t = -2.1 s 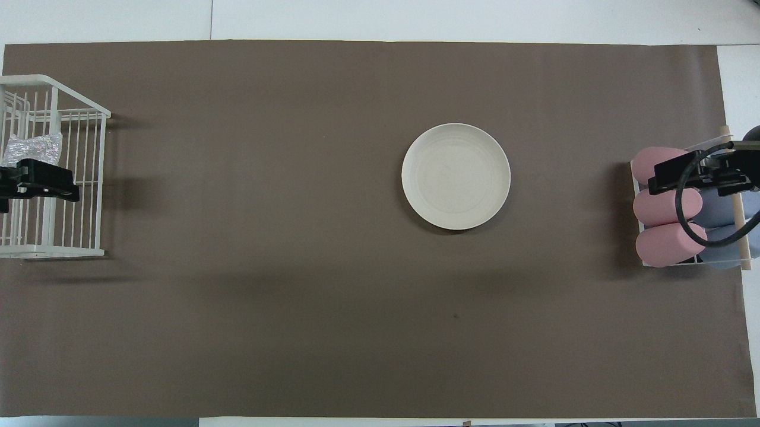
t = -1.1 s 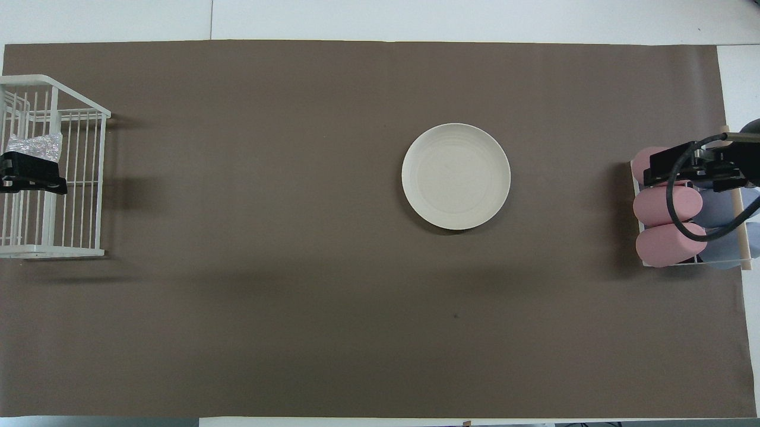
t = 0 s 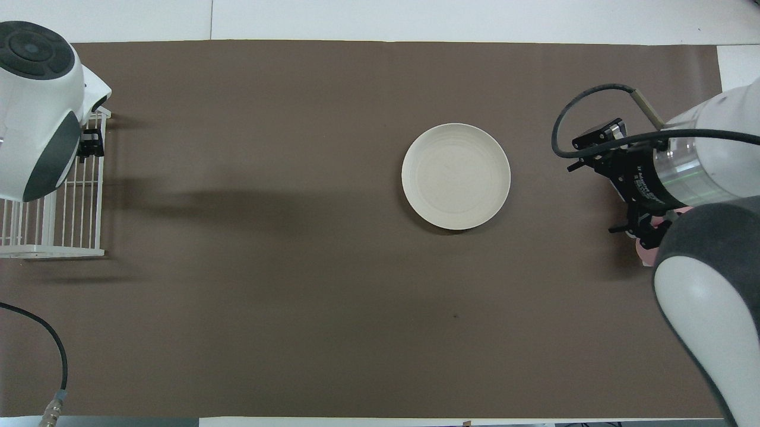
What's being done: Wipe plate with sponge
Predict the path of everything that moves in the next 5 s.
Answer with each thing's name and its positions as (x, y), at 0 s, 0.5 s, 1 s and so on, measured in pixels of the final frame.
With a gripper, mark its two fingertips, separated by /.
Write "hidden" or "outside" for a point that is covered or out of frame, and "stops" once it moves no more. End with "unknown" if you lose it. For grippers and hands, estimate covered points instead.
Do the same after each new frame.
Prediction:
silver mesh sponge: hidden hidden hidden hidden (55, 176) (120, 178) (176, 198) (232, 231) (289, 264) (311, 277) (311, 276)
robot's left gripper: (75, 157)/(8, 156) (78, 154)/(16, 146) (46, 153)/(35, 151) (33, 148)/(30, 148) (64, 155)/(61, 156) (91, 154)/(89, 155) (159, 189)/(158, 191) (223, 242)/(223, 243) (268, 258)/(269, 259) (297, 265)/(297, 266) (293, 263)/(294, 264)
robot's right gripper: (610, 223)/(572, 167) (565, 238)/(544, 176) (569, 239)/(548, 177) (526, 248)/(512, 182) (464, 264)/(451, 197) (407, 271)/(392, 205) (418, 280)/(401, 212) (400, 281)/(384, 214) (371, 290)/(362, 221) (316, 314)/(313, 248) (333, 316)/(325, 252)

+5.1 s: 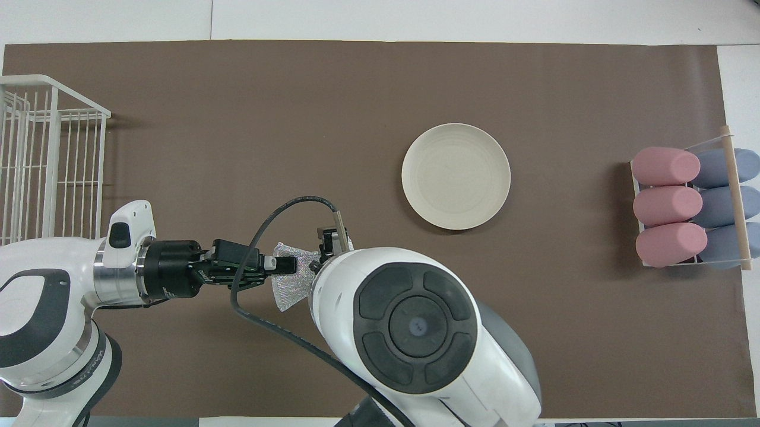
silver mesh sponge: (311, 276) (310, 275) (308, 274) (306, 275) (325, 267) (391, 226) (427, 207) (451, 192) (457, 188) (442, 193) (467, 182)
robot's left gripper: (293, 263)/(293, 264) (293, 263)/(293, 264) (290, 262)/(291, 263) (290, 264)/(291, 265) (283, 271)/(283, 286) (238, 254)/(231, 277) (194, 246)/(173, 265) (160, 240)/(122, 252) (151, 244)/(109, 253) stops
robot's right gripper: (336, 318)/(327, 254) (333, 310)/(324, 249) (333, 302)/(324, 260) (324, 277)/(323, 273) (330, 277)/(329, 273) (426, 206)/(425, 203) (438, 199)/(437, 197) (483, 177)/(481, 175) (454, 186)/(453, 184) (443, 189)/(442, 187) (482, 174)/(480, 172)

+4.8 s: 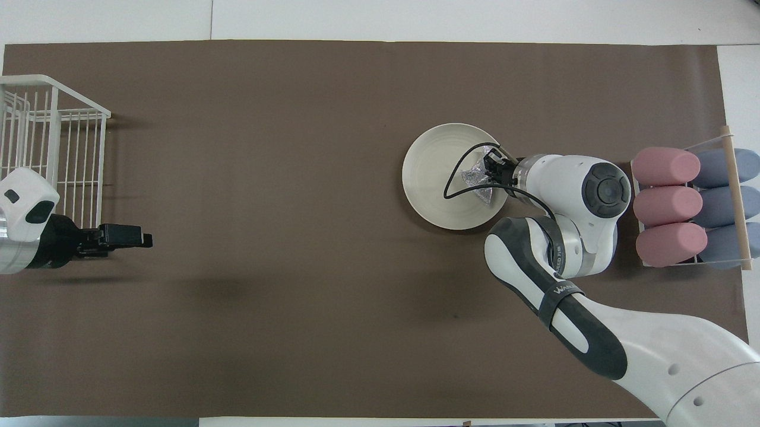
silver mesh sponge: (482, 176) (439, 193) (420, 195) (401, 196) (404, 225) (326, 244) (321, 233) (321, 232) (320, 232) (310, 227) (254, 224)
robot's left gripper: (147, 240)/(106, 250) (147, 239)/(105, 249) (147, 238)/(105, 248) (153, 235)/(113, 248) (191, 212)/(179, 239) (226, 223)/(222, 250) (308, 252)/(291, 263) (310, 256)/(302, 262) (309, 255)/(308, 256) (303, 251)/(303, 252) (245, 239)/(244, 240)
robot's right gripper: (489, 172)/(487, 170) (444, 188)/(442, 186) (423, 197)/(422, 195) (410, 192)/(409, 190) (420, 225)/(420, 221) (333, 250)/(332, 247) (335, 240)/(335, 237) (336, 239)/(335, 236) (338, 242)/(336, 230) (487, 226)/(449, 176) (639, 195)/(571, 176)

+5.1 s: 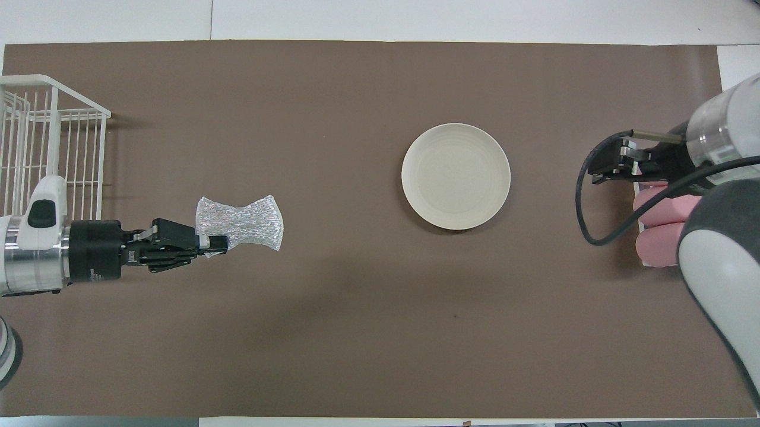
silver mesh sponge: (240, 224) (189, 234) (133, 225) (78, 209) hidden hidden hidden hidden (28, 176) hidden (28, 176)
robot's left gripper: (228, 242)/(228, 243) (180, 255)/(178, 256) (115, 241)/(112, 242) (42, 220)/(38, 220) outside outside (8, 198)/(4, 198) (21, 202)/(10, 202) (54, 199)/outside (76, 196)/(8, 203) (44, 193)/outside
robot's right gripper: (662, 189)/(593, 176) (706, 186)/(637, 188) (737, 195)/(668, 193) (734, 195)/(665, 193) stops

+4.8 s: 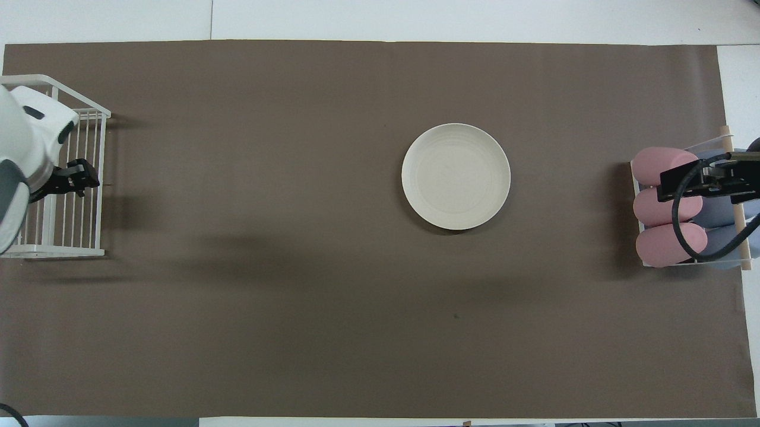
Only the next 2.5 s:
robot's left gripper: (75, 191)/(5, 207) (29, 205)/outside (40, 215)/outside (68, 181)/(1, 196) (78, 194)/(13, 208) (66, 195)/outside

